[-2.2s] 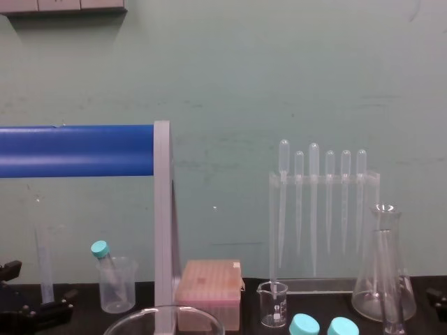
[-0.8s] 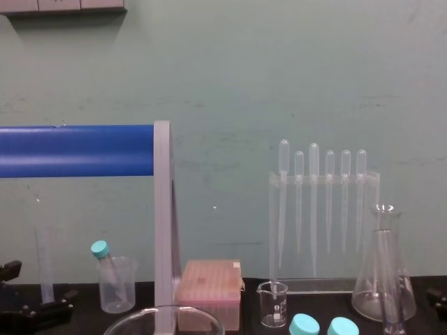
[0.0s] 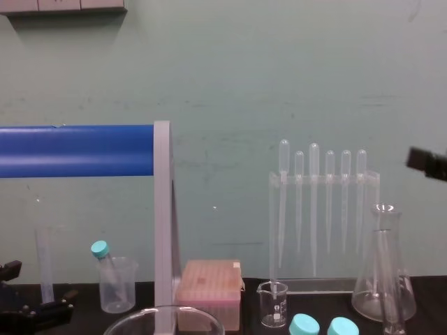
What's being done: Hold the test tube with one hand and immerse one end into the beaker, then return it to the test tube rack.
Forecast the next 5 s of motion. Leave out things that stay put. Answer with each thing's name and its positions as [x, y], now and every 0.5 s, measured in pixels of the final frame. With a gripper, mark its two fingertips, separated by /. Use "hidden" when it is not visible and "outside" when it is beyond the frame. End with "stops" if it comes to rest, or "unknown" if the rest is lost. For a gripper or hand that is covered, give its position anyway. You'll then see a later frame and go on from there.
clear glass test tube: [393, 327] [393, 327] [393, 327] [393, 327] [393, 327] [393, 327] [394, 326] [395, 324] [397, 298] [397, 221] [347, 216]
right gripper: [411, 158]/[446, 153] [369, 184]/[402, 172] [359, 231]/[399, 217] [351, 269]/[396, 253] [351, 272]/[396, 257] [353, 269]/[394, 257] [359, 266]/[382, 257] [363, 262]/[372, 255] [367, 234]/[376, 228] [376, 154]/[386, 150] [327, 153]/[337, 147]

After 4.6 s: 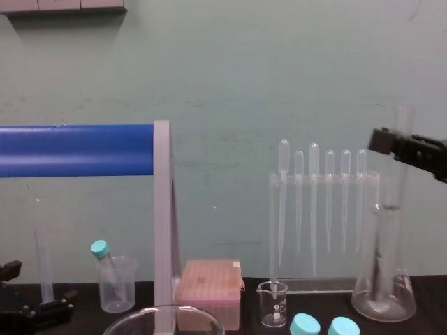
clear glass test tube: [391, 207] [336, 218] [338, 217] [340, 216] [340, 216] [340, 215] [322, 200] [241, 151] [200, 203] [160, 255] [154, 281]
right gripper: [373, 140]/[383, 136] [316, 156]/[325, 150] [317, 156]/[327, 149] [319, 155]/[328, 149] [319, 154]/[329, 149] [319, 154]/[329, 148] [302, 136]/[311, 130] [226, 78]/[234, 71] [177, 134]/[184, 125] [128, 189]/[135, 179] [119, 217]/[125, 206]

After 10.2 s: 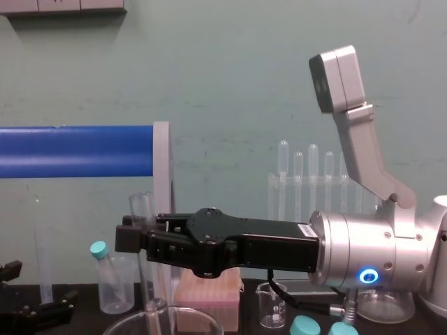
clear glass test tube: [156, 301] [156, 301] [156, 301] [156, 301] [156, 301] [156, 301] [152, 260] [221, 136] [349, 153] [406, 220] [407, 251]
right gripper: [119, 238]/[126, 226] [119, 238]/[126, 226] [119, 238]/[126, 226] [119, 238]/[126, 226] [119, 238]/[126, 226] [119, 238]/[126, 226] [117, 193]/[125, 183] [193, 66]/[201, 58] [323, 81]/[334, 74] [376, 152]/[386, 145] [374, 185]/[384, 178]

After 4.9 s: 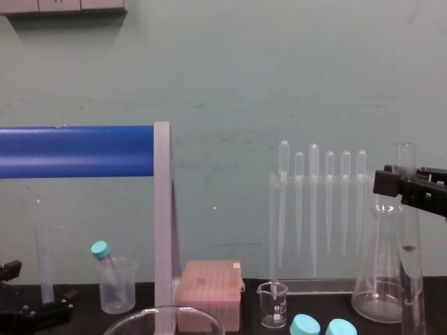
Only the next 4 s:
clear glass test tube: [410, 248] [396, 263] [390, 281] [388, 302] [387, 318] [385, 325] [384, 329] stops
right gripper: [377, 182]/[387, 175] [364, 198]/[372, 191] [357, 218]/[365, 210] [354, 241]/[362, 232] [351, 255]/[361, 244] [347, 256]/[363, 240] [353, 249]/[376, 230] [374, 228]/[405, 211] [396, 207]/[434, 191]

